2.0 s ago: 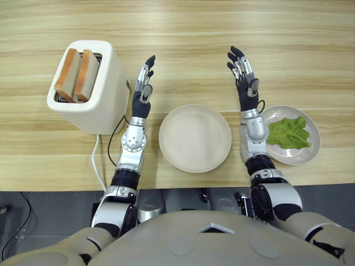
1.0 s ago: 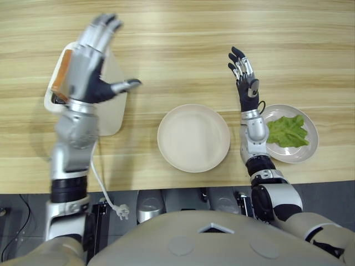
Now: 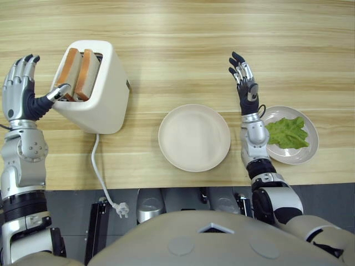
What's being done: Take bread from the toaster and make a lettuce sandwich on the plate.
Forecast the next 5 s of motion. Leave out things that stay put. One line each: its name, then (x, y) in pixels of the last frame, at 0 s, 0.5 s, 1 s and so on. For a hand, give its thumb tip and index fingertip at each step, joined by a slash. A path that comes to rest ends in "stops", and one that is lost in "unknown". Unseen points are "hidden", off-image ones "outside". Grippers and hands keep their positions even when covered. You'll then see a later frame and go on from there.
slice of bread: (70, 78) (72, 76) (73, 75) (72, 75) (71, 76) (71, 76) (69, 74) (64, 59) (72, 24) (166, 48) (202, 111)
left robot hand: (70, 86)/(39, 57) (76, 85)/(51, 63) (82, 84)/(63, 69) (76, 82)/(53, 61) (68, 83)/(38, 55) (66, 86)/(41, 64) (67, 84)/(53, 70) (60, 66)/(50, 54) (60, 24)/(49, 7) (149, 44)/(146, 26) (192, 99)/(191, 89)
right robot hand: (254, 94)/(233, 52) (255, 95)/(234, 52) (255, 95)/(235, 53) (255, 96)/(234, 53) (255, 96)/(234, 53) (253, 96)/(233, 54) (249, 97)/(229, 55) (248, 96)/(229, 54) (253, 92)/(236, 48) (276, 79)/(264, 30) (305, 75)/(299, 21)

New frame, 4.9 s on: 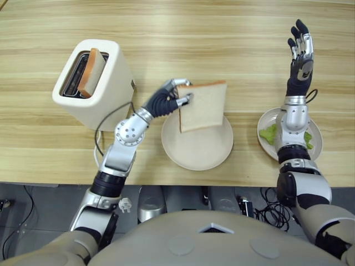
slice of bread: (202, 106) (199, 130) (194, 139) stops
green lettuce leaf: (287, 134) (287, 134) (287, 134) (289, 135) (288, 133) (286, 131) (288, 129) (278, 125) (238, 116) (212, 115) (205, 125)
left robot hand: (192, 95)/(191, 84) (194, 118)/(193, 106) (178, 108)/(177, 93) (164, 90)/(163, 70) (156, 87)/(158, 65) (152, 88)/(155, 65) (153, 89)/(156, 68) (155, 92)/(159, 72) (150, 87)/(153, 68) stops
right robot hand: (305, 74)/(298, 19) (308, 79)/(302, 28) (309, 81)/(304, 32) (305, 91)/(311, 47) (290, 126)/(303, 91) (288, 143)/(300, 121) (296, 139)/(303, 128) (290, 131)/(292, 123) (252, 115)/(251, 108) (227, 109)/(223, 98) (222, 114)/(214, 95)

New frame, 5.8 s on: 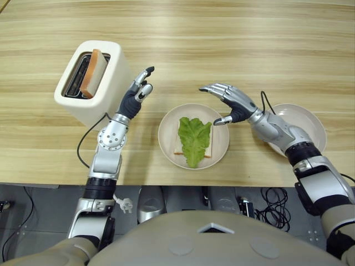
slice of bread: (94, 75) (94, 75) (94, 75) (95, 75) (95, 74) (110, 75) (145, 80) (181, 85) (190, 111) (197, 128) (199, 131)
left robot hand: (151, 86)/(154, 68) (130, 85)/(119, 61) (109, 83)/(85, 55) (97, 80)/(78, 59) (96, 79)/(83, 64) (110, 78)/(101, 66) (141, 75)/(136, 64) (172, 73)/(170, 62) (186, 97)/(185, 89) (196, 113)/(196, 106) (199, 117)/(198, 110)
right robot hand: (214, 123)/(200, 89) (219, 116)/(207, 75) (224, 109)/(215, 61) (223, 111)/(215, 63) (221, 113)/(214, 65) (228, 112)/(219, 60) (249, 110)/(235, 46) (270, 109)/(251, 32) (250, 143)/(218, 92) (232, 167)/(195, 134) (222, 174)/(191, 146)

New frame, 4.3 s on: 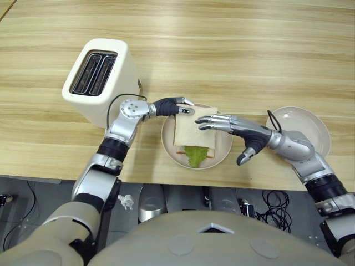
slice of bread: (196, 139) (196, 139) (199, 142) (200, 145) (200, 148) (200, 150) (200, 149) (198, 146) (191, 142) stops
slice of bread: (196, 127) (199, 129) (200, 134) (201, 136) (203, 139) (204, 140) (203, 139) (201, 137) (192, 132) stops
green lettuce leaf: (196, 141) (196, 141) (199, 142) (199, 145) (199, 148) (199, 150) (198, 149) (196, 147) (190, 144) stops
beige plate: (196, 136) (196, 136) (199, 139) (200, 141) (200, 143) (201, 145) (200, 144) (198, 141) (191, 137) stops
left robot hand: (194, 112)/(194, 105) (199, 114)/(199, 108) (199, 121)/(197, 112) (187, 99)/(185, 90) (175, 78)/(173, 68) (169, 84)/(166, 74) (165, 141)/(167, 132) (160, 150)/(163, 141) (163, 145)/(164, 136) (159, 140)/(161, 130) (153, 147)/(154, 137)
right robot hand: (239, 163)/(199, 128) (222, 173)/(190, 143) (221, 176)/(192, 150) (221, 162)/(202, 145) (221, 149)/(211, 141) (224, 142)/(220, 140) (239, 156)/(234, 153) (242, 152)/(238, 148) (268, 125)/(233, 107) (253, 133)/(245, 126) (245, 145)/(243, 142)

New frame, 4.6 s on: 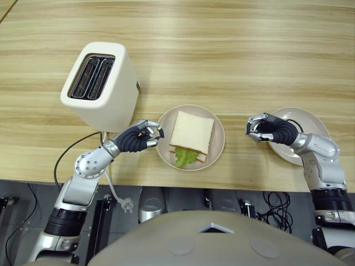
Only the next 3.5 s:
slice of bread: (191, 142) (191, 142) (192, 139) (198, 127) (203, 111) (208, 94) (211, 87) (212, 87)
slice of bread: (192, 132) (192, 132) (194, 130) (200, 119) (206, 102) (212, 83) (215, 76) (216, 75)
green lettuce leaf: (190, 144) (190, 144) (191, 141) (196, 130) (202, 112) (207, 92) (210, 86) (211, 86)
beige plate: (190, 137) (190, 137) (191, 135) (197, 124) (204, 107) (209, 88) (212, 81) (214, 81)
left robot hand: (159, 139)/(160, 129) (151, 149)/(153, 140) (149, 156)/(151, 147) (166, 151)/(168, 143) (182, 138)/(184, 130) (191, 118)/(193, 110) (179, 105)/(187, 84) (163, 98)/(179, 57)
right robot hand: (250, 135)/(248, 130) (244, 148)/(241, 144) (238, 158)/(234, 155) (231, 153)/(228, 149) (226, 141)/(223, 137) (224, 124)/(222, 119) (242, 109)/(223, 95) (270, 98)/(226, 70)

